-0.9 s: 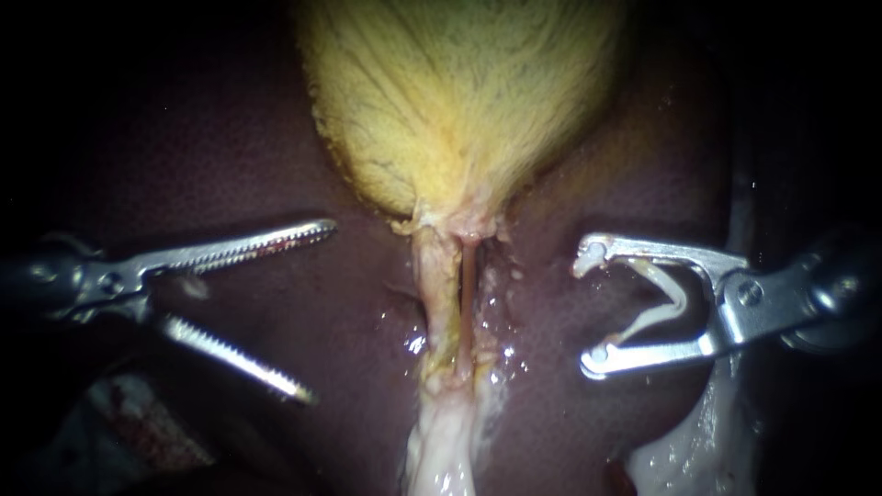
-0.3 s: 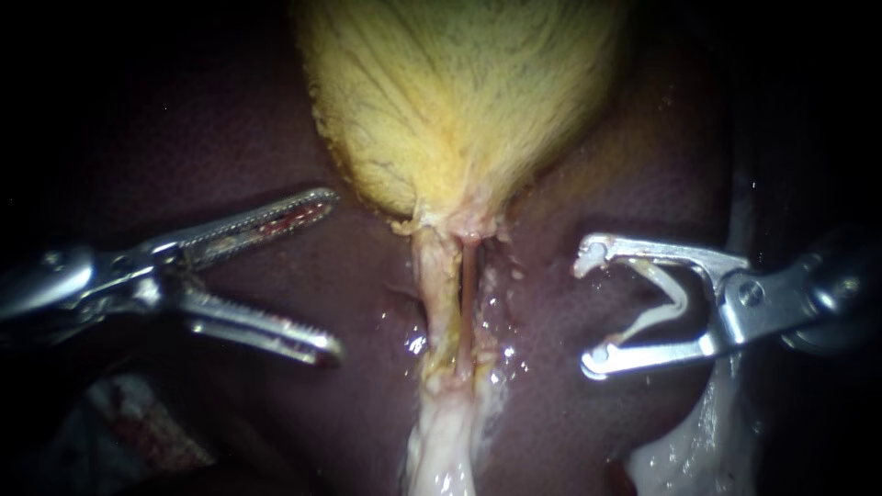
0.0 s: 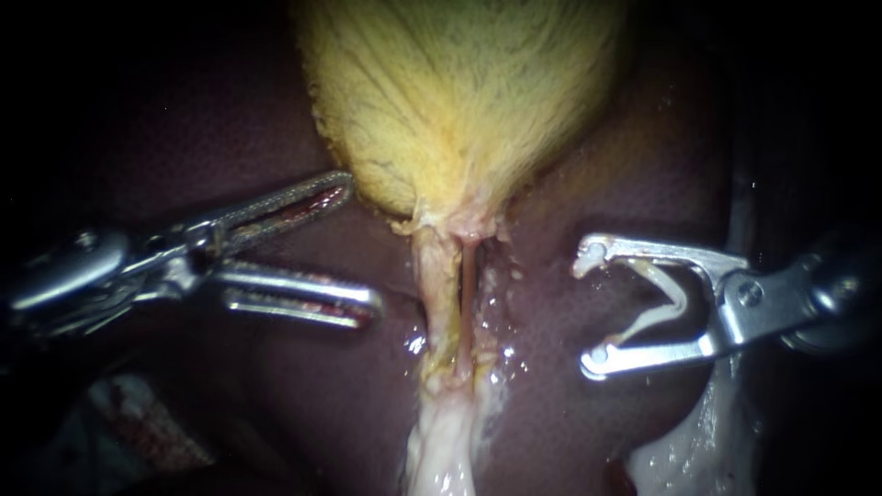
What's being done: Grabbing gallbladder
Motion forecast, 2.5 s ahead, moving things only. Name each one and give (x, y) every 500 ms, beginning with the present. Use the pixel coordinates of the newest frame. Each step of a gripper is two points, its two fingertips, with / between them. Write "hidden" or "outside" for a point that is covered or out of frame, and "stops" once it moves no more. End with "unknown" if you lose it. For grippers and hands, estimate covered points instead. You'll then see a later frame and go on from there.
left gripper: (350, 182)/(378, 307) (384, 160)/(416, 259) (425, 154)/(475, 233) (444, 143)/(489, 193) (451, 148)/(479, 182) (458, 153)/(468, 170)

